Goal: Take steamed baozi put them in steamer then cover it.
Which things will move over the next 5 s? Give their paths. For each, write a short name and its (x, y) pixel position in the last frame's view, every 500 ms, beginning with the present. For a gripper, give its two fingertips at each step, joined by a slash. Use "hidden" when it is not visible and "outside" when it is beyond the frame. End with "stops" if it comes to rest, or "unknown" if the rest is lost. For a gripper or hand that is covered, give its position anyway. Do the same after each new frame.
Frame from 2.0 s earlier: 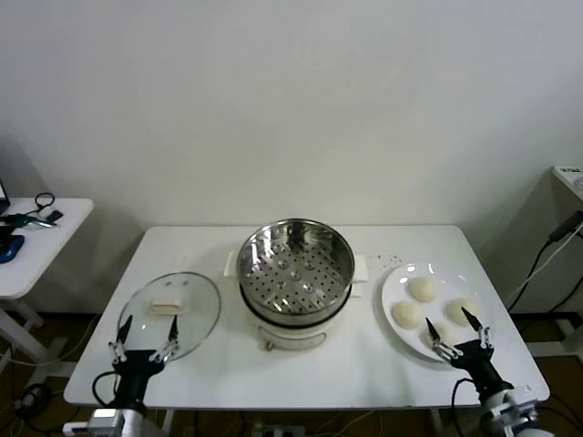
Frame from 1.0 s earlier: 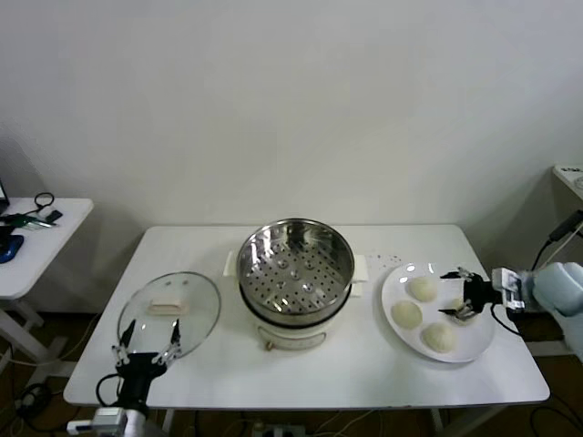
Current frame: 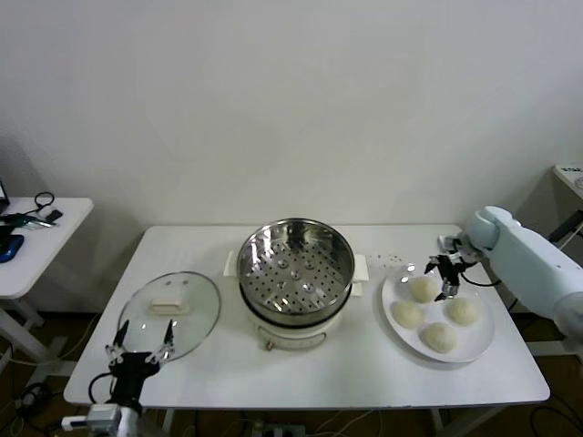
white baozi: (423, 290) (422, 289) (422, 287) (418, 270) (384, 230) (337, 217) (300, 233) (296, 251) stops
robot's left gripper: (126, 320)/(169, 320) (126, 322)/(168, 321) (127, 323)/(169, 323) (129, 325)/(171, 325) (128, 328)/(171, 327) (131, 331)/(173, 330) (127, 329)/(169, 327) (127, 330)/(170, 327) stops
robot's right gripper: (427, 275)/(436, 303) (422, 278)/(432, 304) (425, 278)/(433, 302) (411, 252)/(423, 275) (371, 210)/(392, 230) (313, 210)/(341, 221) (286, 236)/(315, 238) (286, 251)/(313, 252) (285, 251)/(317, 252) (295, 230)/(327, 240) (350, 214)/(369, 242)

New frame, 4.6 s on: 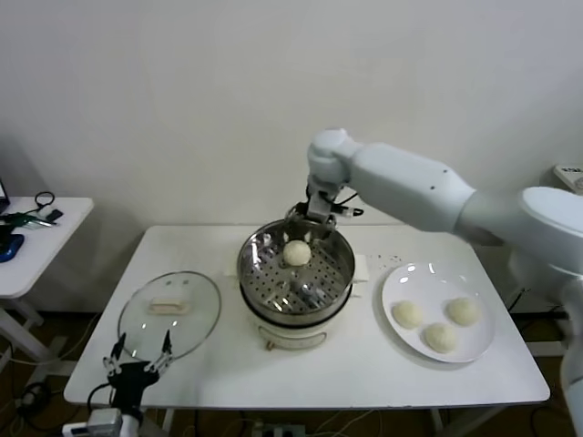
white baozi: (407, 314) (407, 314) (407, 314) (407, 314) (407, 314) (407, 313) (407, 294) (390, 240) (339, 214) (286, 241) (277, 265)
robot's left gripper: (123, 333)/(166, 329) (127, 333)/(170, 331) (123, 331)/(166, 329) (122, 335)/(166, 332) (121, 339)/(165, 335) (121, 340)/(164, 336) (121, 342)/(165, 338) (131, 343)/(174, 341) (133, 346)/(177, 345) (130, 347)/(174, 346) (126, 346)/(170, 345)
robot's right gripper: (301, 222)/(332, 236) (364, 218)/(380, 249) (410, 267)/(422, 298) (414, 295)/(425, 325) (406, 300)/(416, 330) (406, 303)/(414, 328) (407, 283)/(413, 306) (386, 221)/(392, 246) (331, 207)/(336, 231) (284, 238)/(290, 262) (275, 262)/(281, 287)

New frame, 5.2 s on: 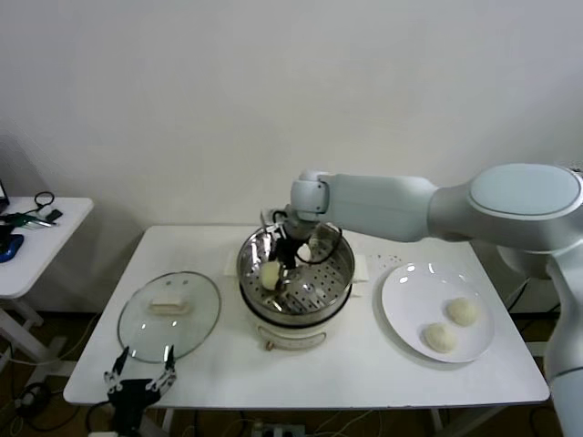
white baozi: (440, 337) (440, 337) (440, 337) (440, 337) (440, 337) (440, 337) (440, 337) (437, 326) (428, 303) (393, 248) (340, 255)
robot's right gripper: (273, 265)/(280, 292) (277, 261)/(287, 290) (320, 240)/(330, 270) (386, 259)/(398, 291) (430, 305)/(445, 338) (437, 321)/(453, 354) (438, 326)/(453, 356) (439, 324)/(453, 350) (421, 287)/(440, 311) (377, 238)/(404, 254) (324, 254)/(354, 258)

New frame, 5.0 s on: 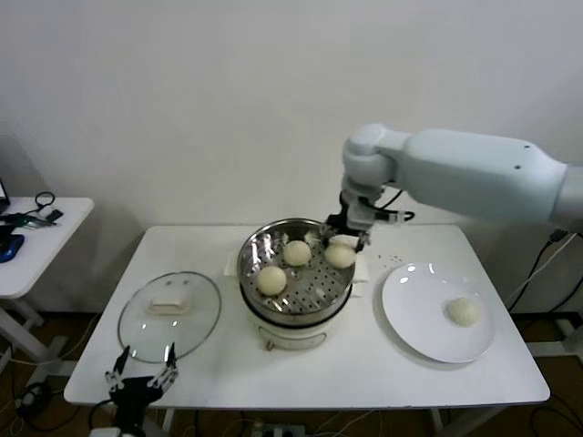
white baozi: (340, 255) (325, 272) (309, 289) (303, 296) stops
white baozi: (463, 311) (463, 311) (463, 311) (463, 311) (463, 311) (463, 311) (463, 311) (463, 311) (463, 311) (457, 297) (425, 251)
robot's right gripper: (324, 254)/(354, 258) (295, 290)/(325, 288) (289, 299)/(323, 294) (295, 280)/(331, 280) (349, 237)/(377, 261) (425, 258)/(440, 290) (462, 287)/(473, 318) (469, 297)/(479, 327) (461, 300)/(470, 328) (459, 291)/(466, 315) (423, 235)/(428, 258)

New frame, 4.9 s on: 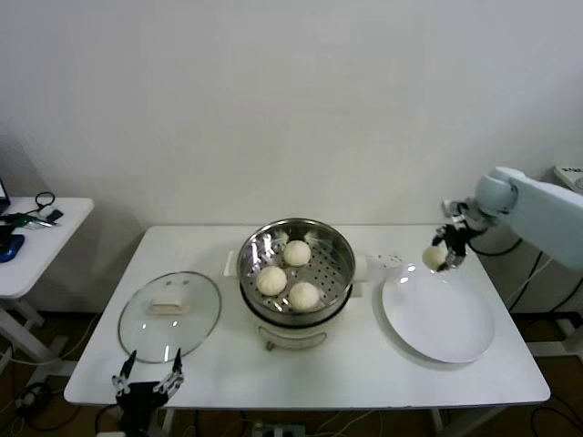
white baozi: (435, 258) (383, 223) (339, 237) (325, 251) (325, 260) (326, 268) stops
robot's left gripper: (134, 350)/(177, 348) (143, 348)/(186, 347) (142, 350)/(184, 350) (142, 345)/(185, 345) (142, 341)/(184, 340) (143, 340)/(184, 340) (138, 333)/(180, 333) (131, 323)/(175, 324) (124, 315)/(170, 318) (129, 303)/(164, 321) (159, 299)/(171, 322)
robot's right gripper: (433, 246)/(439, 270) (380, 215)/(385, 239) (334, 228)/(339, 252) (324, 250)/(330, 273) (326, 256)/(333, 283) (326, 248)/(333, 277) (325, 216)/(327, 247) (341, 188)/(328, 218) (384, 188)/(358, 209) (427, 227)/(397, 238) (445, 264)/(414, 271)

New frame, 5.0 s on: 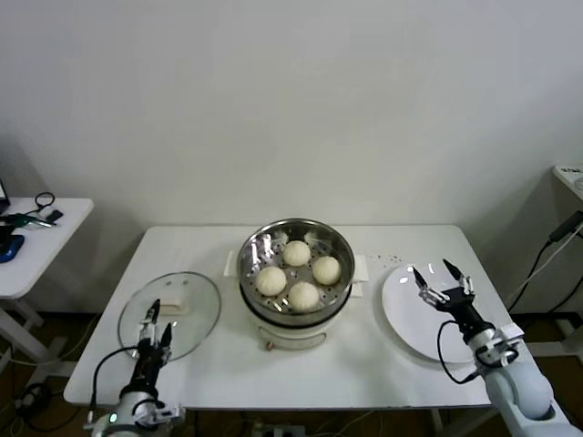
glass lid with white handle: (169, 317) (169, 317) (169, 317) (169, 316) (167, 316) (165, 313) (143, 306) (131, 295) (193, 272) (250, 252) (272, 256)
robot's left gripper: (158, 300)/(170, 323) (166, 290)/(170, 311) (165, 283)/(168, 304) (166, 273)/(170, 294) (169, 280)/(172, 293) (170, 284)/(170, 287) (146, 273)/(147, 276) (125, 259)/(126, 261) (185, 225)/(186, 227) (254, 213)/(254, 216) (289, 216)/(290, 219)
robot's right gripper: (445, 262)/(413, 269) (452, 278)/(420, 285) (453, 287)/(420, 293) (447, 294)/(415, 302) (444, 297)/(412, 305) (442, 296)/(411, 304) (444, 291)/(412, 300) (444, 288)/(413, 297) (445, 285)/(415, 294) (454, 288)/(423, 296) (459, 289)/(427, 297)

